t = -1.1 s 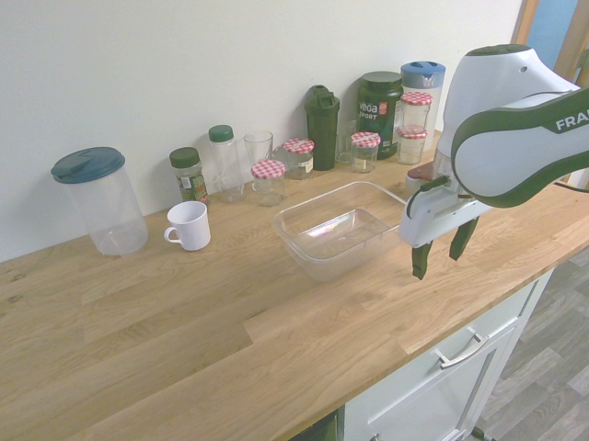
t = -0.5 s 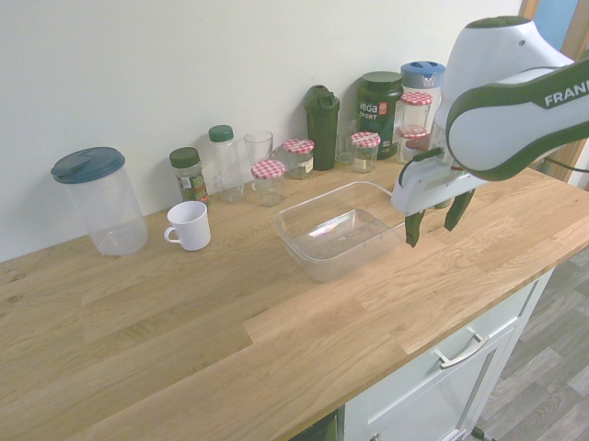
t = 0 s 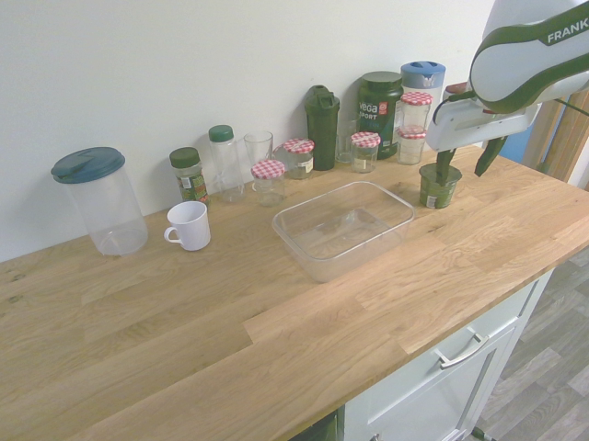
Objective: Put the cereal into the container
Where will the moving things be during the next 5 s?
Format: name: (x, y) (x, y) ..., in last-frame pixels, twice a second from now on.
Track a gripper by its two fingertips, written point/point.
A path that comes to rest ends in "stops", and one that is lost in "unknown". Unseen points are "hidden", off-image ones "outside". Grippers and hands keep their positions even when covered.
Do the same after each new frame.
green cereal cup: (439, 186) (439, 186) (439, 186) (439, 185) (437, 184) (435, 174) (433, 164) (414, 167) (385, 178) (356, 189) (345, 205)
robot gripper: (442, 185)/(479, 175) (444, 189)/(479, 182) (435, 201)/(469, 196) (428, 206)/(462, 201) (422, 199)/(455, 196) (419, 188)/(451, 184) (415, 176)/(448, 173) (395, 179)/(429, 174) (366, 191)/(400, 184) (336, 203)/(371, 194) (326, 220)/(360, 210)

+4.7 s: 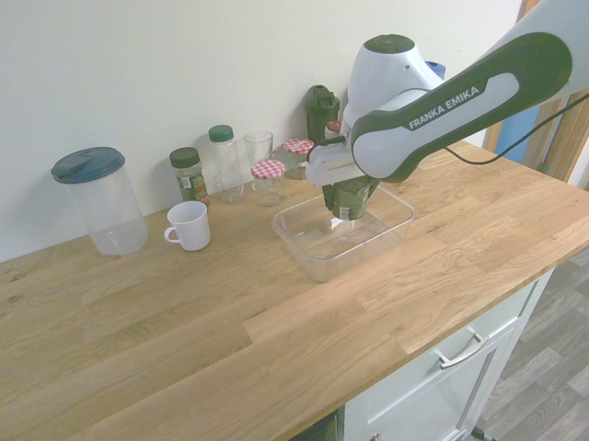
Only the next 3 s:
green cereal cup: (351, 195) (343, 209) stops
robot gripper: (329, 210)/(364, 200) (324, 225)/(358, 215) (322, 225)/(357, 215) (322, 227)/(357, 217) (326, 233)/(361, 220) (339, 236)/(376, 220) (365, 202)/(404, 188)

